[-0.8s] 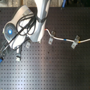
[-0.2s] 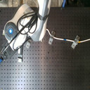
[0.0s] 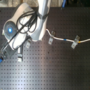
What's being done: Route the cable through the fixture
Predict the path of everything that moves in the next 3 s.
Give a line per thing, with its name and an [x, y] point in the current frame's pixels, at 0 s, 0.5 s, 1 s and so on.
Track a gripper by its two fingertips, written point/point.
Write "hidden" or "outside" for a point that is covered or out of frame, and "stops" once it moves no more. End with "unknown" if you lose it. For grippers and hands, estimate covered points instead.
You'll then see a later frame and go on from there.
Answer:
robot's right gripper: [27, 38]/[27, 37] [26, 37]/[27, 37] [26, 38]/[26, 38] [27, 41]/[27, 40] [27, 39]/[28, 39] [27, 38]/[28, 38] [27, 37]/[27, 37]

